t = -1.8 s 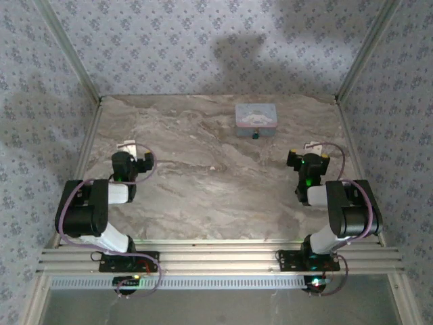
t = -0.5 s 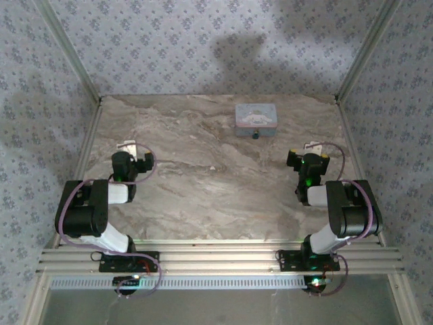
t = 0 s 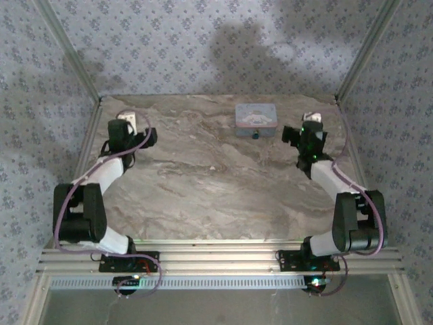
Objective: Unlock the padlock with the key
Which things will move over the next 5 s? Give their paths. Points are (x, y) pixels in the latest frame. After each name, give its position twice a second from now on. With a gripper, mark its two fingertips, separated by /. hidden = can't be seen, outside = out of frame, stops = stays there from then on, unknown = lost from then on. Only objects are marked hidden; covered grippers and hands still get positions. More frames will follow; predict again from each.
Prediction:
light blue tin box: (256, 120) (256, 120) (250, 128) (244, 137) (241, 142) stops
small teal padlock: (256, 135) (256, 135) (248, 143) (241, 152) (236, 157) stops
robot's left gripper: (132, 134)/(152, 131) (193, 115)/(209, 111) (216, 118)/(228, 113) (217, 132)/(227, 128) (221, 137)/(227, 134) (211, 135)/(222, 133) (182, 107)/(189, 105) (182, 118)/(187, 116) (185, 119)/(190, 118) (188, 120)/(190, 119) (189, 127)/(189, 127)
robot's right gripper: (289, 128)/(314, 133) (263, 109)/(284, 115) (262, 118)/(274, 123) (253, 134)/(264, 137) (247, 145)/(260, 151) (252, 147)/(268, 156) (248, 141)/(265, 148) (244, 144)/(261, 149) stops

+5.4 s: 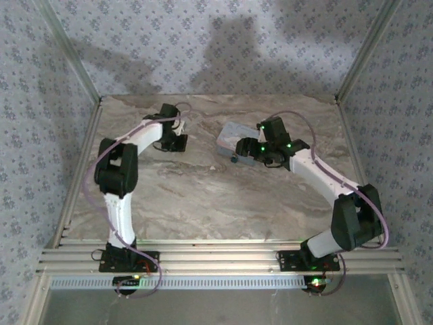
small silver keys: hidden (191, 150) (203, 157) hidden hidden hidden hidden hidden (203, 150) (213, 147) (218, 146)
robot's left gripper: (183, 150)/(183, 150) (185, 145)/(185, 146) (203, 158)/(203, 159) (206, 157)/(206, 157) (198, 155)/(198, 156) (195, 154)/(195, 154) (195, 154)/(195, 154) (195, 154)/(195, 154) (192, 151)/(198, 159) (189, 157)/(200, 174) (209, 149)/(218, 164)
robot's right gripper: (238, 149)/(253, 154) (236, 144)/(246, 148) (216, 141)/(224, 142) (210, 147)/(215, 147) (208, 142)/(214, 142) (203, 148)/(210, 145) (195, 147)/(200, 144) (196, 150)/(198, 149) (201, 149)/(201, 149) (215, 141)/(215, 141) (221, 143)/(221, 143)

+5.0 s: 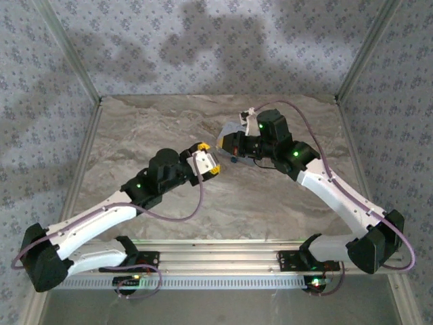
small silver keys: (218, 146) (220, 145) (222, 145) hidden (203, 142) (208, 145) (208, 147) (208, 146) (215, 144) hidden (218, 144)
robot's left gripper: (209, 148)/(218, 164) (212, 137)/(221, 151) (219, 143)/(222, 149) (218, 147)/(218, 148) (200, 140)/(200, 140) (208, 149)/(208, 149) (210, 151)/(210, 152) (209, 152)/(209, 152) (193, 145)/(205, 160) (163, 148)/(184, 153) (171, 149)/(187, 150)
robot's right gripper: (221, 143)/(221, 143) (223, 145)/(223, 145) (224, 145)/(224, 145) (227, 139)/(237, 145) (234, 141)/(242, 136) (215, 145)/(216, 140) (207, 149)/(207, 144) (205, 145)/(205, 145) (219, 141)/(219, 141) (225, 145)/(225, 145) (220, 144)/(220, 144)

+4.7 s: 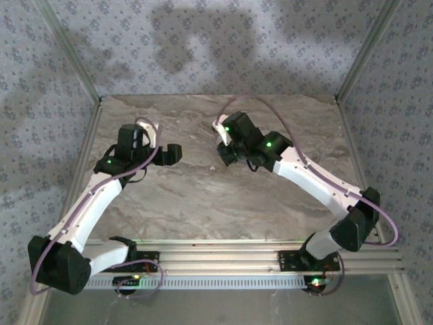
small silver keys: hidden (218, 144) (214, 145) (215, 146) (215, 148) (215, 150) (215, 152) (215, 153) stops
robot's left gripper: (158, 149)/(179, 149) (186, 145)/(195, 147) (208, 142)/(210, 144) (214, 145)/(215, 146) (215, 145)/(215, 145) (213, 148)/(213, 148) (213, 151)/(214, 151) stops
robot's right gripper: (224, 146)/(224, 146) (219, 141)/(219, 141) (214, 139)/(214, 139) (214, 139)/(214, 139) (214, 138)/(215, 138) (218, 135)/(222, 134) (214, 140)/(215, 139) (212, 142)/(215, 141) (213, 146)/(213, 146) (212, 145)/(216, 143) (212, 147)/(212, 147)

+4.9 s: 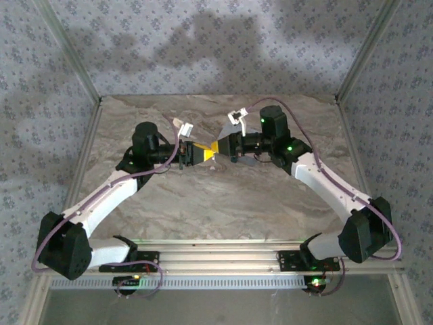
small silver keys: (214, 156) (212, 157) (211, 155) (209, 153) (208, 151) (205, 148) (203, 146) (202, 142) (204, 139) (206, 136) hidden
robot's left gripper: (212, 153)/(212, 153) (211, 154)/(211, 154) (206, 147)/(209, 151) (207, 146)/(208, 148) (208, 146)/(209, 147) (209, 147)/(209, 147) (207, 151)/(207, 151) (197, 147)/(198, 147) (195, 136)/(196, 136) (203, 135)/(204, 135) (216, 147)/(216, 147)
robot's right gripper: (212, 146)/(213, 146) (212, 146)/(212, 146) (210, 144)/(210, 144) (208, 142)/(208, 142) (208, 142)/(208, 142) (209, 141)/(209, 141) (210, 140)/(215, 137) (249, 149)/(260, 153) (233, 165)/(245, 166) (227, 160)/(238, 162) (233, 158)/(243, 160)

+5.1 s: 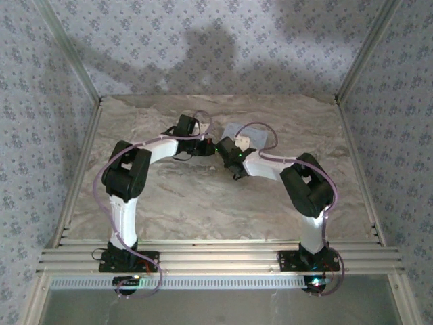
light blue tin box: (243, 143) (244, 143) (244, 142) (244, 140) (244, 139) (245, 139) (245, 139) (243, 139) (241, 141) (229, 155) (229, 155)
small teal padlock: hidden hidden hidden hidden hidden hidden (237, 154) (236, 153) (235, 156) (228, 172) hidden
small silver keys: hidden (217, 152) (216, 152) (214, 153) (212, 154) (211, 163) (206, 173) (214, 131) hidden (205, 153) (202, 161)
robot's left gripper: (216, 151)/(216, 151) (214, 153)/(215, 153) (213, 154)/(214, 154) (212, 153)/(212, 153) (209, 155)/(209, 155) (208, 164)/(208, 164) (203, 173)/(203, 173) (211, 132)/(211, 132) (218, 137)/(218, 137) (203, 155)/(203, 155) (194, 161)/(194, 161)
robot's right gripper: (233, 159)/(243, 161) (238, 163)/(247, 165) (233, 159)/(243, 161) (230, 156)/(240, 158) (236, 156)/(239, 157) (234, 158)/(234, 158) (242, 165)/(248, 166) (263, 140)/(275, 148) (253, 134)/(263, 140) (238, 145)/(251, 149) (230, 158)/(245, 158)

